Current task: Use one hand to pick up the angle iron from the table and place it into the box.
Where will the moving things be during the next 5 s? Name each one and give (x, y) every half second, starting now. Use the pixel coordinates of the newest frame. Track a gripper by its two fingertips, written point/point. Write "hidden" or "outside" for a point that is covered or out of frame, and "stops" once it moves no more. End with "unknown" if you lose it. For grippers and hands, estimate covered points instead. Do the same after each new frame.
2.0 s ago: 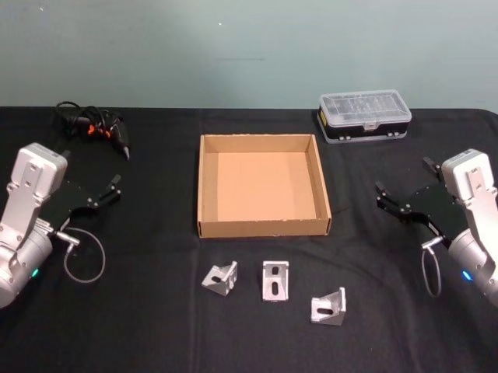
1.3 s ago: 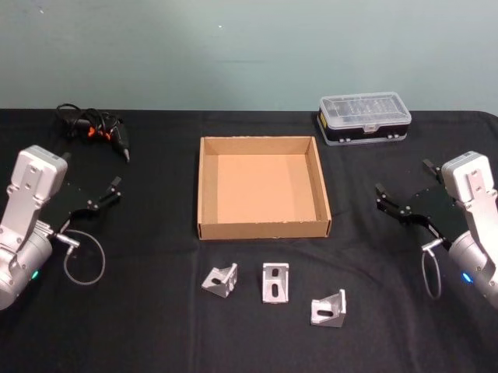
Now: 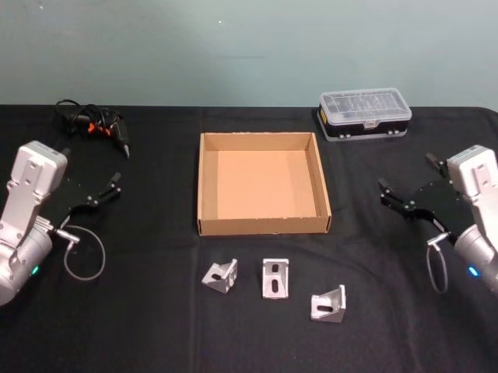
silver angle bracket: (329, 306) (329, 306) (329, 306) (329, 306) (329, 306) (329, 306) (329, 306) (329, 306) (328, 305) (330, 298) (328, 221)
robot's right gripper: (384, 184)/(428, 160) (391, 188)/(432, 155) (381, 237)/(401, 189) (368, 303)/(369, 250) (356, 327)/(353, 273) (346, 328)/(344, 275) (340, 329)/(339, 278) (335, 328)/(335, 278) (333, 324)/(333, 294) (335, 310)/(335, 286) (334, 221)/(341, 200)

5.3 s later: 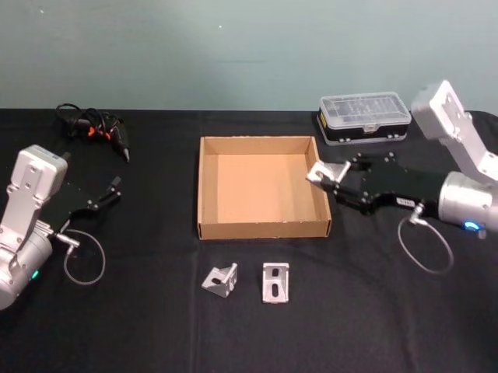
silver angle bracket: (328, 174) (305, 171) (293, 186) (291, 190) (288, 194) (286, 198) stops
robot's right gripper: (327, 180)/(338, 162) (302, 173)/(314, 158) (290, 197)/(301, 182) (290, 196)/(306, 175) (296, 185)/(323, 153) (299, 208)/(318, 166) (288, 261)/(293, 213) (275, 279)/(277, 232) (272, 284)/(274, 239) (273, 291)/(275, 246) (272, 285)/(274, 254)

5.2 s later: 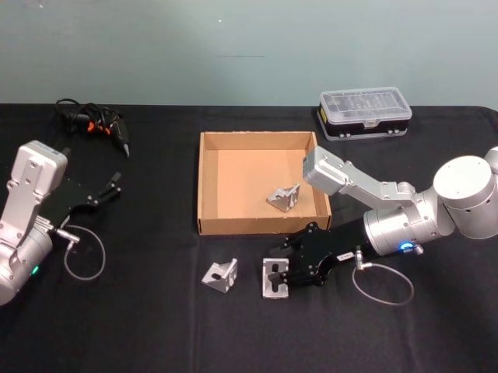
silver angle bracket: (275, 281) (276, 281) (274, 270) (274, 197) (295, 147) (294, 154) (294, 160) (294, 167) (293, 169) stops
robot's right gripper: (273, 281)/(275, 257) (277, 271)/(278, 266) (276, 258)/(277, 254) (280, 182)/(282, 178) (305, 136)/(308, 133) (304, 143)/(307, 140) (299, 156)/(302, 153) (295, 159)/(308, 146) (296, 157)/(324, 131) (291, 162)/(322, 127) (264, 215)/(291, 174)

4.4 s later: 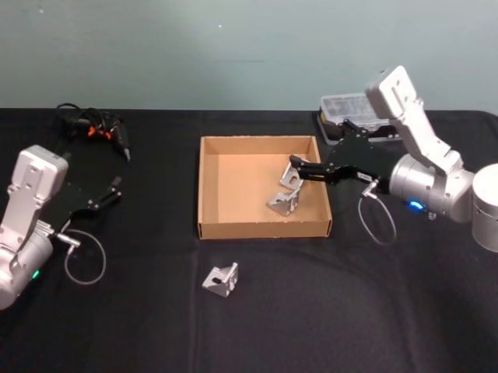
silver angle bracket: (221, 278) (221, 278) (221, 278) (221, 278) (221, 278) (221, 278) (221, 278) (221, 269) (225, 218) (243, 167) (247, 171)
robot's right gripper: (294, 158)/(326, 125) (271, 202)/(299, 162) (239, 254)/(262, 211) (222, 280)/(243, 235) (220, 292)/(240, 246) (218, 293)/(238, 248) (218, 287)/(230, 258) (219, 280)/(228, 259) (225, 215)/(237, 194) (244, 164)/(258, 146) (244, 176)/(257, 160)

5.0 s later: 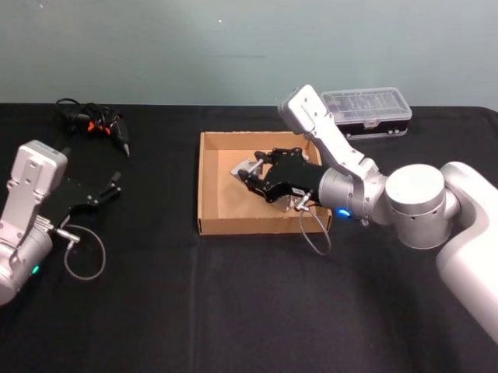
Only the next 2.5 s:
silver angle bracket: (247, 171) (243, 183) (242, 193) stops
robot's right gripper: (244, 176)/(257, 160) (239, 186)/(252, 171) (237, 190)/(256, 167) (245, 173)/(277, 140) (286, 156)/(324, 123) (335, 162)/(378, 133)

